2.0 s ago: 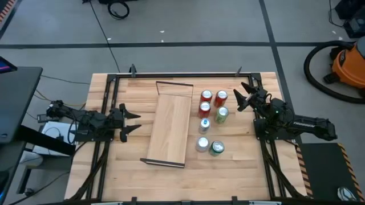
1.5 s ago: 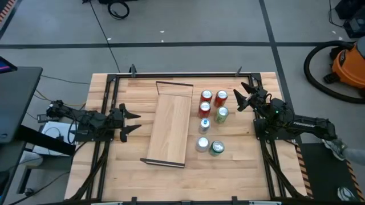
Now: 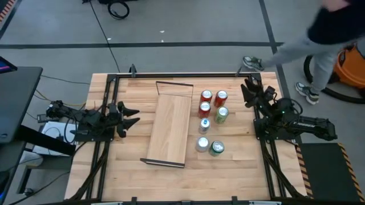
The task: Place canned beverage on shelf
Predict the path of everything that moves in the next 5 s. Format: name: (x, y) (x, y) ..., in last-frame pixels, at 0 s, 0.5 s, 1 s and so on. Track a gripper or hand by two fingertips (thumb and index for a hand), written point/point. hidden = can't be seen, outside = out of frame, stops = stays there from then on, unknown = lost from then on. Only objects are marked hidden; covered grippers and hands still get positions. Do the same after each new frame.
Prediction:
human hand: outside (263, 22)/(267, 24) (214, 7)/(218, 10) outside outside outside outside outside outside outside outside
robot's left gripper: (139, 111)/(140, 119) (132, 107)/(133, 117) (137, 105)/(138, 114) (144, 102)/(147, 111) (150, 100)/(153, 108) (151, 93)/(154, 101) (156, 88)/(160, 96) stops
robot's right gripper: (241, 84)/(245, 79) (238, 91)/(239, 84) (226, 95)/(230, 86) (219, 94)/(227, 85) (216, 98)/(223, 88) (215, 95)/(222, 85) (215, 96)/(221, 86) (216, 96)/(222, 85) (218, 96)/(224, 86) (221, 99)/(226, 88) (220, 99)/(224, 87)

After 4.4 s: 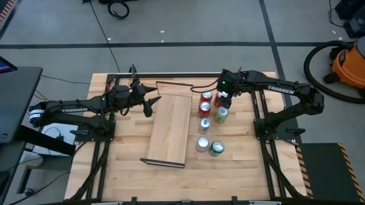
orange soda can: (221, 99) (221, 99) (221, 99) (221, 99) (221, 99) (223, 96) (223, 93) (218, 94) (211, 96) (196, 100) (191, 102)
robot's left gripper: (157, 89)/(161, 97) (157, 89)/(161, 97) (157, 88)/(161, 96) (157, 89)/(161, 97) (157, 89)/(161, 97) (157, 89)/(161, 97) (157, 89)/(161, 97) (157, 89)/(161, 97) (157, 89)/(161, 97) (158, 99)/(161, 107) (167, 99)/(170, 108)
robot's right gripper: (221, 99)/(227, 88) (220, 99)/(224, 87) (218, 100)/(221, 88) (218, 102)/(221, 91) (219, 101)/(221, 91) (221, 98)/(225, 89) (221, 94)/(226, 85) (217, 96)/(222, 86) (208, 101)/(213, 90) (194, 104)/(196, 92) (191, 104)/(193, 91)

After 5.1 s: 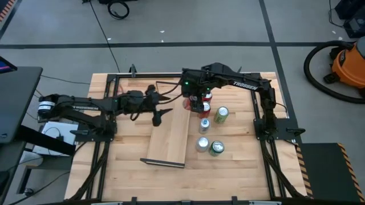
orange soda can: (191, 102) (187, 107) (185, 109) (184, 109) (184, 109) (176, 108) (166, 106) (160, 102) (160, 100) (161, 98) (163, 98)
robot's left gripper: (171, 99)/(173, 109) (182, 98)/(184, 113) (185, 102)/(186, 114) (184, 103)/(185, 115) (181, 104)/(183, 115) (179, 106)/(180, 118) (166, 102)/(169, 113) (159, 98)/(162, 108) (160, 98)/(163, 108) (160, 96)/(163, 105) (164, 95)/(165, 104)
robot's right gripper: (191, 105)/(192, 92) (189, 111)/(189, 97) (187, 112)/(186, 98) (184, 112)/(184, 96) (189, 103)/(190, 86) (192, 105)/(195, 88) (190, 107)/(193, 90) (194, 106)/(198, 91) (200, 105)/(206, 90) (199, 107)/(204, 92) (199, 108)/(204, 94)

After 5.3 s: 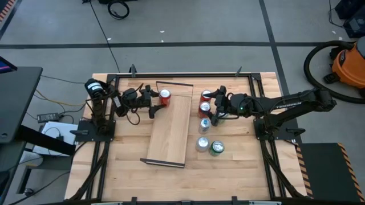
robot's left gripper: (164, 95)/(166, 105) (165, 96)/(166, 106) (162, 94)/(165, 106) (157, 94)/(161, 106) (156, 93)/(160, 106) (154, 93)/(158, 106) (157, 97)/(161, 111) (156, 96)/(161, 110) (153, 96)/(158, 110) (154, 98)/(159, 112) (155, 100)/(160, 114)
robot's right gripper: (199, 110)/(203, 95) (199, 110)/(203, 95) (199, 110)/(203, 96) (199, 110)/(203, 96) (201, 113)/(206, 99) (205, 108)/(211, 95) (210, 108)/(216, 96) (212, 110)/(218, 98) (213, 112)/(219, 99) (216, 113)/(222, 100) (219, 118)/(224, 105)

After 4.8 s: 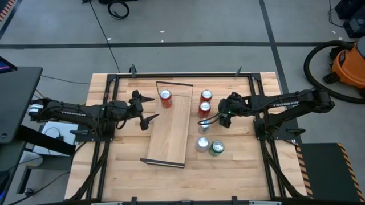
light green soda can: (221, 115) (222, 115) (221, 113) (212, 107) hidden (185, 104) (183, 104) (180, 102) stops
robot's right gripper: (218, 116)/(224, 104) (220, 117)/(224, 107) (218, 113)/(222, 102) (211, 108)/(215, 96) (194, 107)/(195, 94) (184, 108)/(184, 95) (179, 108)/(179, 96) (178, 105)/(178, 92) (185, 100)/(186, 85) (198, 95)/(202, 82) (203, 92)/(211, 82)

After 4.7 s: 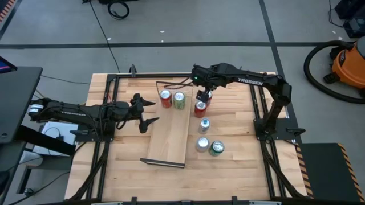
red soda can: (206, 99) (206, 99) (210, 99) (211, 98) (210, 96) (204, 100) (191, 113) (181, 117) stops
robot's left gripper: (155, 104)/(159, 118) (155, 104)/(159, 118) (155, 104)/(159, 118) (155, 104)/(159, 118) (155, 104)/(159, 118) (155, 104)/(159, 118) (158, 109)/(159, 124) (169, 108)/(171, 124) (179, 110)/(181, 125) (179, 112)/(180, 124) (175, 114)/(177, 125)
robot's right gripper: (201, 93)/(208, 81) (202, 94)/(210, 85) (206, 99)/(214, 89) (207, 100)/(213, 90) (211, 98)/(216, 87) (206, 98)/(211, 87) (192, 115)/(194, 102) (185, 120)/(186, 107) (183, 121)/(184, 107) (183, 123)/(184, 108) (186, 117)/(189, 100)

